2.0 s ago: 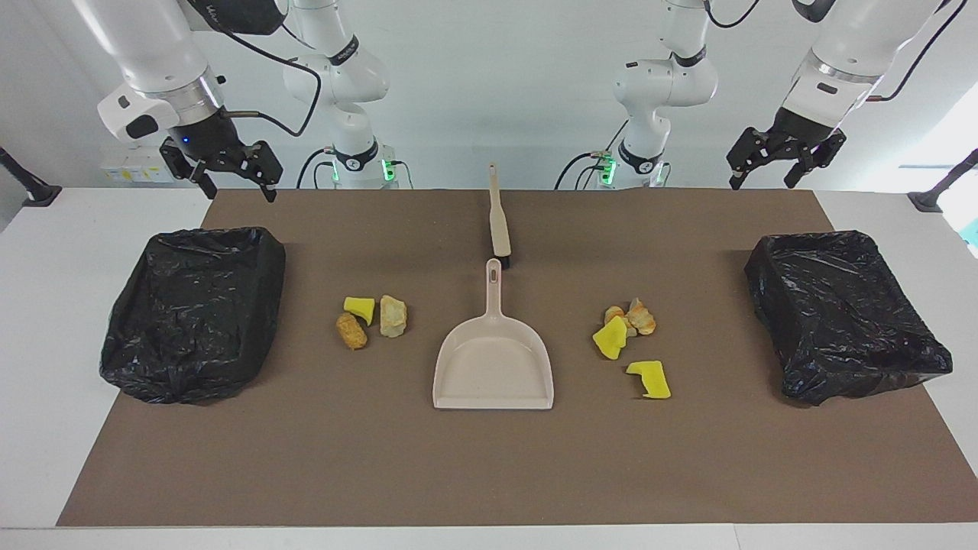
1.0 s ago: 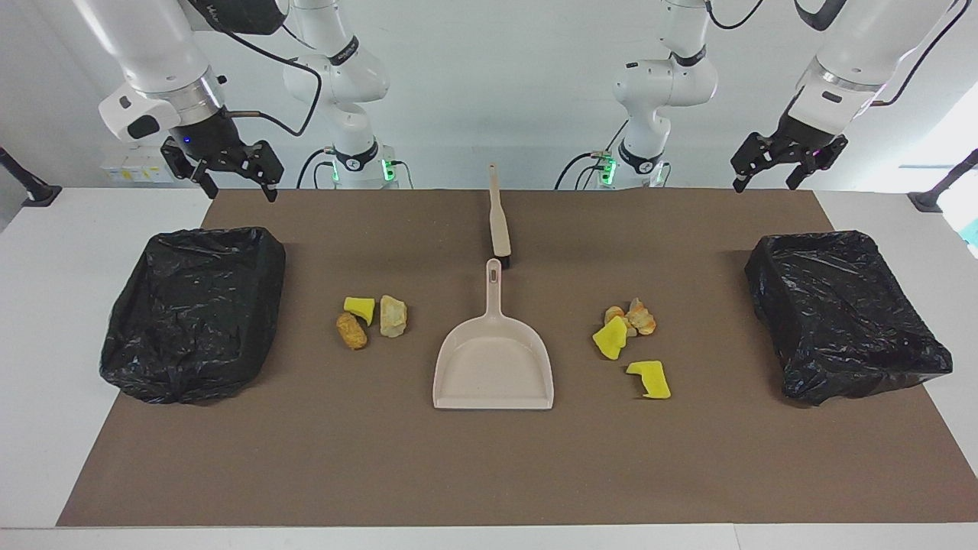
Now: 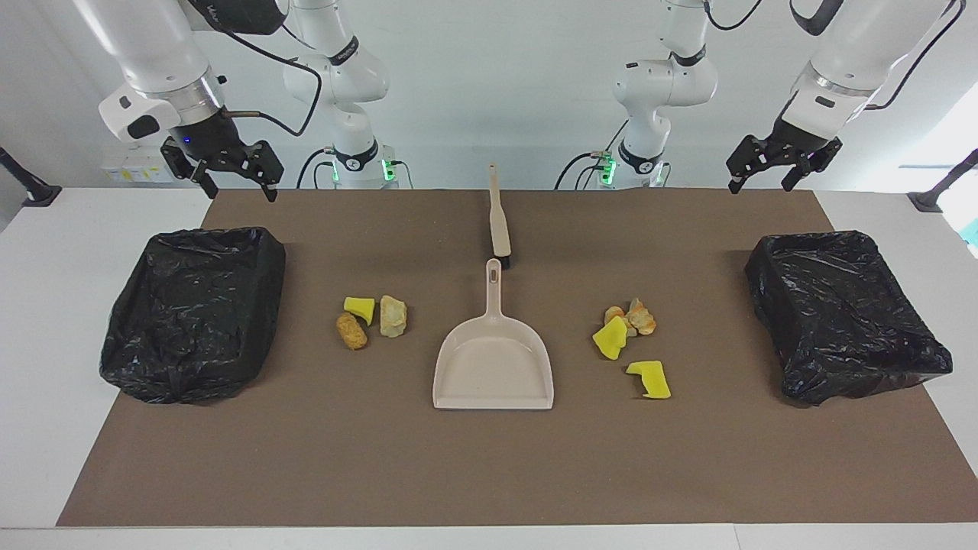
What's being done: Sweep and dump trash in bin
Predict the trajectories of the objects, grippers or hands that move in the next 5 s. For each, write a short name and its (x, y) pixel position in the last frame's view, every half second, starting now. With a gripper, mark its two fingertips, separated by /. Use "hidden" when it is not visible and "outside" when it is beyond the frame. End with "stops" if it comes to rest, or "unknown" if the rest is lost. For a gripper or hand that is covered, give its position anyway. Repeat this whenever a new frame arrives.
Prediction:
beige hand brush: (498, 222) (498, 222) (498, 222) (498, 222) (498, 222) (498, 222) (498, 222) (498, 222) (499, 220) (549, 229) (600, 243)
robot's left gripper: (734, 190)/(782, 187) (682, 196)/(730, 197) (601, 179)/(644, 187) (529, 178)/(570, 182) (484, 185)/(521, 187) (469, 184)/(504, 184) (472, 195)/(506, 195) (488, 195)/(502, 195) (502, 195)/(511, 195) (557, 197)/(568, 198) (627, 214)/(638, 216)
robot's right gripper: (216, 195)/(271, 198) (216, 195)/(271, 198) (216, 195)/(271, 198) (216, 195)/(271, 198) (216, 195)/(271, 198) (215, 195)/(270, 198) (245, 215)/(300, 215) (297, 230)/(349, 225) (351, 251)/(401, 245) (410, 278)/(456, 271) (469, 295)/(513, 292)

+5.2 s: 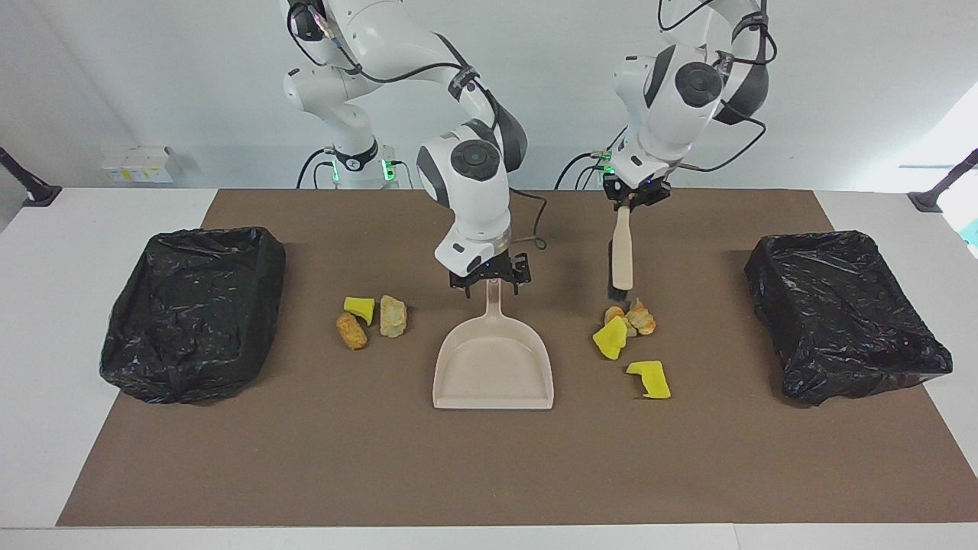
beige hand brush: (620, 249) (704, 327) (715, 333) (714, 344) (698, 331) (683, 318) (662, 318) (618, 314) (551, 297) (543, 294) (670, 334)
beige dustpan: (494, 353) (494, 353) (494, 351) (506, 342) (488, 333) (471, 324) (464, 321) (473, 319) (485, 318) stops
yellow sponge chunk: (610, 338) (610, 338) (610, 338) (610, 338) (610, 338) (610, 338) (607, 337) (579, 331) (508, 321) (492, 324) (492, 324)
notched yellow sponge piece: (649, 379) (649, 379) (649, 379) (649, 379) (649, 379) (649, 379) (647, 380) (630, 383) stops
orange-brown pastry piece: (640, 316) (640, 316) (640, 316) (640, 316) (640, 316) (640, 316) (634, 316) (595, 309) (534, 290) (511, 280) (518, 280)
tan bread piece: (617, 319) (617, 319) (617, 319) (617, 319) (617, 319) (617, 319) (612, 319) (574, 313) (525, 301) (500, 301) (500, 301)
robot's left gripper: (665, 237)/(677, 238) (689, 286)/(701, 287) (701, 296)/(713, 297) (697, 303)/(710, 304) (676, 293)/(687, 292) (657, 281)/(668, 281) (623, 281)/(633, 282) (576, 270)/(587, 272) (527, 256)/(537, 258) (555, 254)/(566, 255) (658, 290)/(670, 291)
robot's right gripper: (477, 301)/(518, 300) (480, 297)/(507, 297) (482, 288)/(495, 288) (464, 278)/(476, 273) (425, 293)/(433, 282) (396, 303)/(400, 291) (402, 310)/(404, 298) (412, 313)/(413, 301) (419, 314)/(420, 302) stops

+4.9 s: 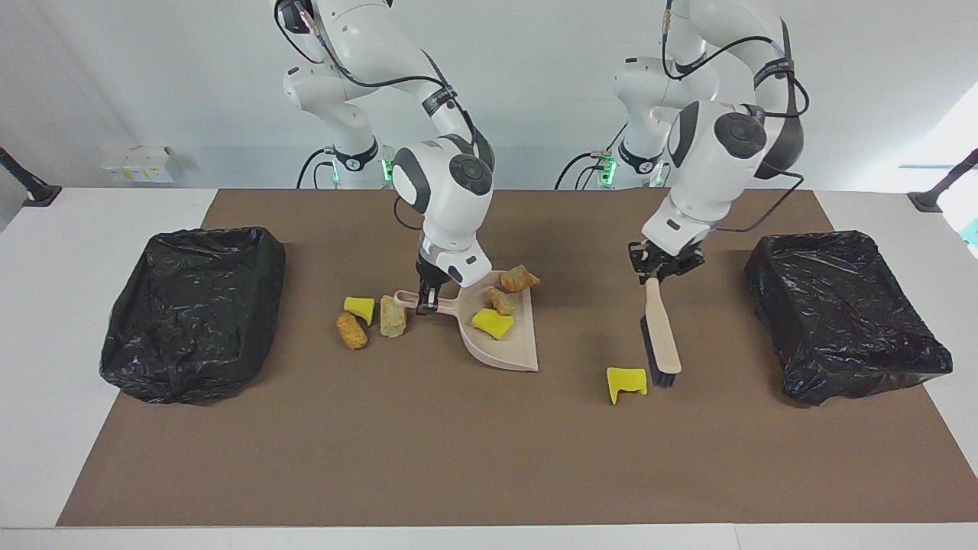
beige hand brush: (659, 325) (680, 365) (657, 371) (617, 340) (557, 299) (549, 295) (558, 284) (584, 263) (588, 258) (576, 253) (512, 236)
beige dustpan: (487, 318) (487, 318) (487, 318) (487, 318) (487, 318) (487, 318) (487, 318) (482, 317) (479, 314) (465, 308) (378, 284)
yellow sponge chunk: (492, 324) (492, 324) (492, 324) (492, 324) (491, 323) (487, 322) (479, 320) (475, 319) (473, 317) (459, 312) (371, 292)
notched yellow sponge piece: (627, 382) (627, 382) (621, 379) (586, 356) (529, 320) (520, 321) (513, 326) (508, 325) (505, 323) (492, 318) (404, 294)
orange-brown pastry piece: (518, 280) (518, 280) (518, 280) (518, 280) (518, 280) (518, 282) (520, 291) (525, 293) (524, 288) (511, 281) (423, 248)
tan bread piece: (500, 301) (500, 301) (500, 301) (500, 301) (500, 300) (500, 299) (496, 300) (493, 298) (491, 295) (477, 289) (388, 265)
robot's left gripper: (644, 283)/(656, 284) (679, 338)/(692, 340) (648, 322)/(660, 325) (598, 281)/(608, 283) (534, 259)/(545, 260) (513, 262)/(522, 261) (541, 247)/(550, 246) (568, 225)/(578, 224) (562, 222)/(571, 222) (513, 206)/(523, 206) (498, 208)/(508, 208)
robot's right gripper: (420, 314)/(421, 302) (421, 314)/(421, 302) (420, 313)/(421, 301) (420, 313)/(421, 301) (419, 314)/(421, 302) (419, 316)/(420, 304) (418, 316)/(420, 304) (411, 314)/(414, 302) (404, 313)/(406, 300) (363, 314)/(365, 301) (300, 302)/(302, 288)

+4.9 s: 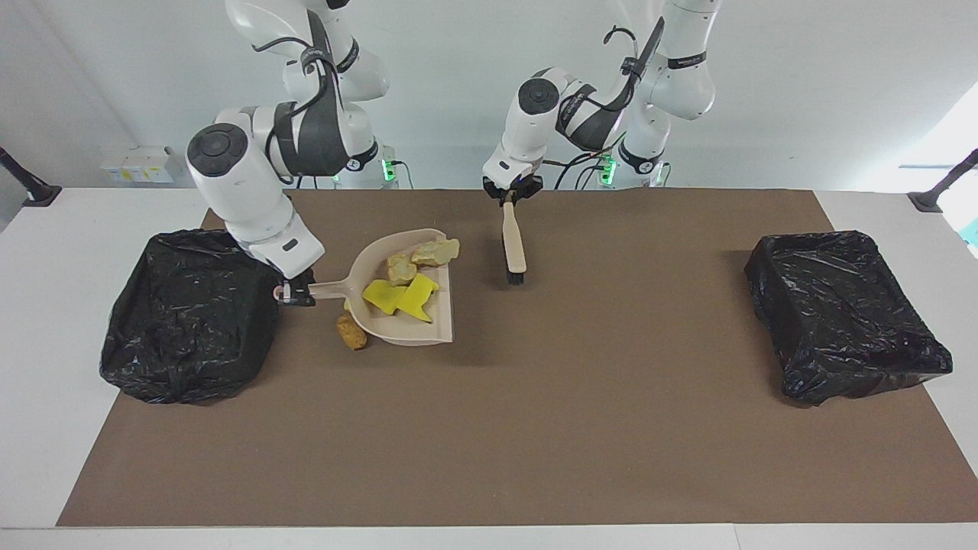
beige dustpan: (391, 287) (291, 264) (200, 252) (156, 244) (121, 260) (124, 275) (124, 272) (114, 248) (138, 248) (155, 245) (230, 252)
yellow sponge chunk: (384, 295) (284, 275) (194, 263) (148, 254) (110, 264) (138, 288) (138, 286) (138, 264) (194, 283) (206, 299) (201, 302)
notched yellow sponge piece: (417, 296) (318, 277) (230, 267) (187, 263) (147, 286) (180, 326) (177, 328) stops
orange-brown pastry piece: (436, 251) (338, 229) (252, 224) (214, 222) (237, 256) (240, 257) (240, 257) (240, 257) (240, 257) (240, 257) hidden
tan bread piece: (400, 267) (303, 248) (215, 239) (173, 232) (142, 247) (224, 292) (241, 272) (240, 285) (240, 287) (240, 287) hidden
robot's left gripper: (498, 206)/(508, 206) (499, 213)/(508, 213) (498, 219)/(507, 218) (491, 222)/(518, 220) (524, 244)/(560, 237) (600, 238)/(638, 232) (661, 237)/(702, 234) (707, 224)/(751, 222) (726, 191)/(774, 189) (725, 186)/(773, 186) (732, 183)/(779, 183)
robot's right gripper: (310, 304)/(312, 290) (211, 284)/(213, 270) (122, 267)/(124, 254) (61, 251)/(64, 237) (13, 234)/(21, 220) (17, 232)/(28, 218) (5, 208)/(17, 194) (35, 194)/(42, 180) (56, 199)/(63, 186) (70, 196)/(80, 184) (146, 218)/(157, 207)

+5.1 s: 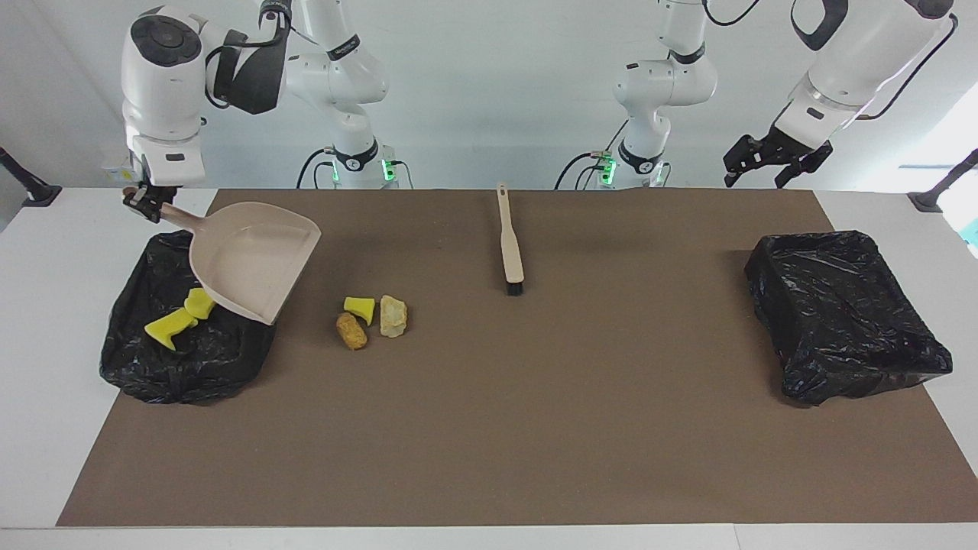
beige dustpan: (243, 254) (273, 263) (331, 286) (354, 287) (473, 321) (504, 360) (506, 373) stops
robot's left gripper: (735, 183)/(782, 183) (750, 176)/(800, 177) (751, 183)/(801, 183) (754, 183)/(803, 183) (754, 183)/(803, 183) (754, 183)/(803, 183) (754, 183)/(803, 183) (754, 183)/(803, 183) (754, 186)/(804, 187) (714, 231)/(767, 236) (622, 272)/(673, 280)
robot's right gripper: (157, 220)/(168, 209) (233, 222)/(247, 214) (301, 221)/(317, 216) (382, 230)/(397, 228) (462, 249)/(477, 250) (499, 284)/(513, 285) (500, 304)/(516, 304) (484, 293)/(528, 294) (480, 249)/(522, 248) (485, 226)/(523, 223) (489, 213)/(522, 212)

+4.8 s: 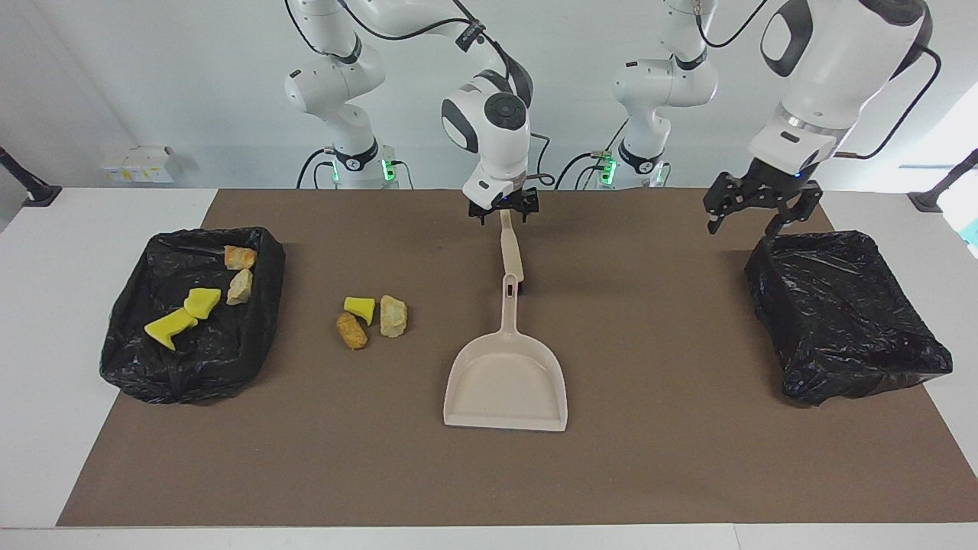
beige hand brush: (510, 244) (510, 244) (488, 238) (458, 237) (383, 272) (329, 294) (304, 301) (324, 302) (351, 299) (367, 297) (382, 295)
beige dustpan: (506, 373) (506, 373) (506, 373) (506, 373) (506, 373) (512, 371) (529, 363) (561, 339) (588, 318) (565, 312) (541, 306)
small yellow sponge wedge: (361, 309) (361, 309) (361, 309) (361, 309) (361, 309) (361, 309) (361, 309) (362, 308) (376, 303) (390, 299) (405, 295)
orange-brown nugget: (351, 330) (351, 330) (351, 330) (351, 330) (351, 330) (351, 330) (351, 330) (354, 330) (373, 328) (386, 326) (399, 324)
pale bread chunk: (393, 316) (393, 316) (393, 316) (393, 316) (393, 316) (393, 316) (393, 316) (394, 316) (400, 313) (410, 312) (420, 312)
robot's left gripper: (657, 261)/(711, 267) (563, 303)/(612, 308) (517, 318)/(564, 324) (489, 311)/(532, 315) (489, 310)/(526, 313) (508, 306)/(522, 307) (541, 292)/(556, 296) (616, 268)/(629, 277) (648, 275)/(658, 286) (618, 277)/(625, 288) (594, 279)/(600, 290)
robot's right gripper: (488, 214)/(524, 213) (496, 215)/(512, 215) (486, 203)/(496, 203) (443, 207)/(454, 208) (388, 231)/(399, 232) (328, 253)/(340, 253) (297, 262)/(309, 261) (315, 265)/(326, 264) (340, 263)/(351, 262) (361, 259)/(372, 259) (383, 255)/(394, 255)

